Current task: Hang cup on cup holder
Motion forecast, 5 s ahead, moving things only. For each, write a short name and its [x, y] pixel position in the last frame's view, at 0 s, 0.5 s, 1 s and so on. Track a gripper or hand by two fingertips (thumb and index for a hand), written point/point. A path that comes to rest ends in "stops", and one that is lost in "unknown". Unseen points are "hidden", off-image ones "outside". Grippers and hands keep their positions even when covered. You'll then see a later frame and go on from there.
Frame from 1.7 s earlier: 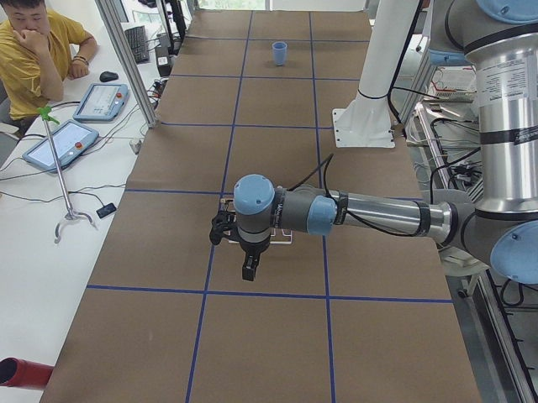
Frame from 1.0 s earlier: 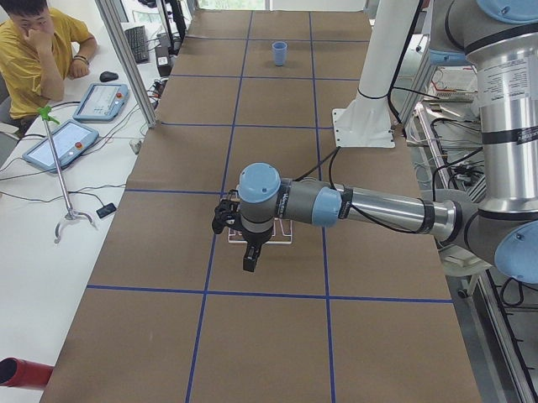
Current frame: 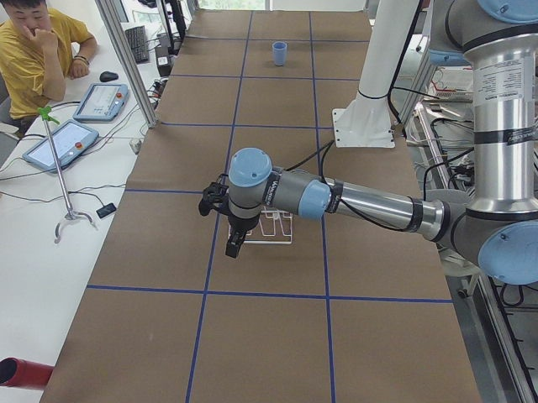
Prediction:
light blue cup: [279, 54] [279, 54] [279, 54] [279, 54] [279, 54] [278, 53] [271, 51] [263, 48] [266, 42] [271, 35] [276, 28]
hand on the left: [24, 28]/[34, 31] [25, 29]/[34, 31] [27, 31]/[34, 32] [25, 30]/[31, 30] [22, 29]/[27, 28] [20, 28]/[23, 27] [19, 28]/[23, 27] [18, 28]/[23, 27] [22, 29]/[26, 27] [27, 30]/[31, 28] [32, 31]/[36, 28]
robot's left gripper: [233, 253]/[246, 227] [232, 251]/[244, 225] [231, 251]/[243, 225] [230, 251]/[243, 225] [230, 250]/[243, 224] [229, 250]/[243, 224] [228, 245]/[242, 220] [215, 224]/[231, 201] [217, 179]/[230, 154] [237, 127]/[245, 100] [259, 87]/[261, 59]
robot's right gripper: [271, 1]/outside [270, 14]/[267, 9] [275, 30]/[272, 23] [279, 42]/[275, 34] [280, 48]/[277, 42] [279, 49]/[278, 48] [275, 46]/[275, 45] [261, 43]/[261, 42] [255, 37]/[255, 37] [261, 33]/[261, 33] [273, 35]/[273, 36]

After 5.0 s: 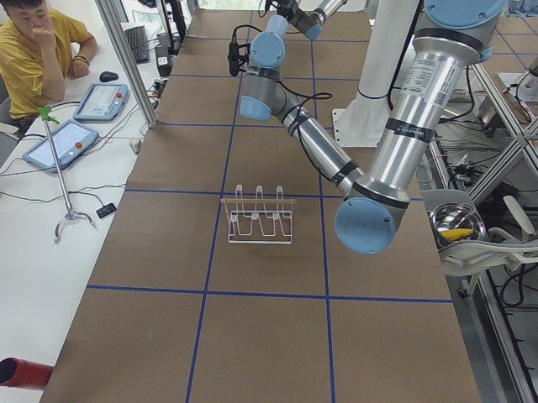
light blue cup: [277, 28] [288, 27] [298, 27] [303, 33] [304, 35] [304, 36] [304, 38] [304, 38] [304, 38] [302, 38] [298, 40]
robot's left gripper: [261, 84]/[262, 56] [282, 62]/[279, 34] [288, 59]/[284, 32] [293, 61]/[289, 34] [295, 60]/[291, 33] [297, 60]/[293, 33] [297, 60]/[293, 33] [296, 60]/[293, 34] [296, 55]/[294, 35] stops
robot's right gripper: [274, 36]/[274, 37] [287, 41]/[286, 42] [295, 39]/[294, 40] [299, 46]/[299, 47] [302, 48]/[302, 49] [302, 49]/[301, 50] [301, 51]/[300, 52] [299, 50]/[299, 51] [297, 51]/[297, 52] [298, 48]/[296, 52] [302, 29]/[295, 50]

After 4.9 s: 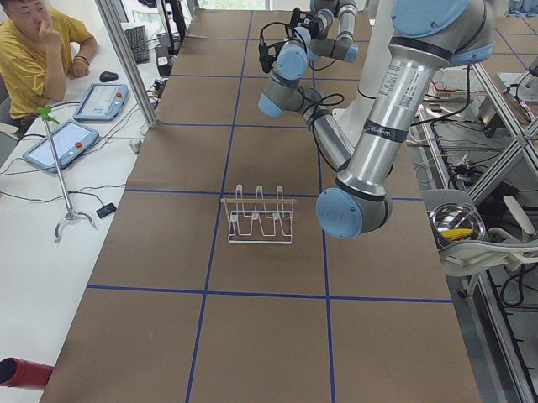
light blue cup: [300, 39] [289, 43] [276, 54] [255, 78] [234, 103] [235, 127] [235, 150] [236, 173] [237, 179] [238, 186] [240, 191]
hand on the left: [40, 33]/[43, 21] [42, 33]/[45, 21] [50, 37]/[56, 27] [78, 54]/[87, 52] [106, 71]/[118, 77] stops
robot's left gripper: [294, 55]/[292, 35] [287, 52]/[285, 32] [272, 61]/[272, 39] [250, 83]/[251, 62] [231, 108]/[235, 88] [222, 134]/[229, 117] [226, 167]/[233, 152] [231, 174]/[238, 160] [233, 179]/[240, 165] [231, 187]/[238, 174] [233, 192]/[239, 179]
robot's right gripper: [302, 30]/[296, 49] [292, 34]/[285, 53] [266, 45]/[262, 55] [245, 39]/[246, 41] [244, 32]/[243, 26] [255, 15]/[251, 7] [263, 11]/[258, 5] stops

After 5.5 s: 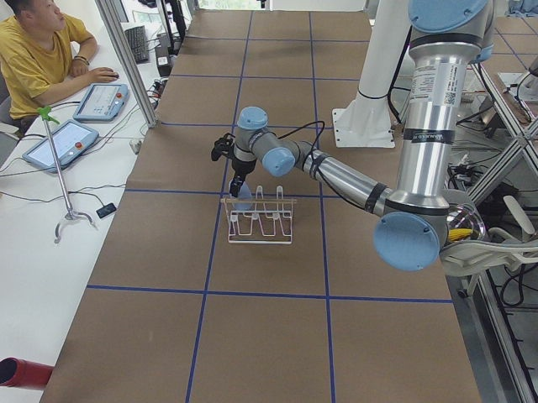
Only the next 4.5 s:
robot's left gripper: [235, 195]/[241, 182] [234, 196]/[243, 179] [222, 201]/[234, 183] [205, 238]/[222, 217] [218, 285]/[235, 258] [227, 285]/[242, 257] stops
robot's right gripper: [263, 11]/[259, 5] [263, 11]/[259, 5] [265, 11]/[262, 4] [268, 9]/[265, 1] [272, 8]/[270, 0] stops

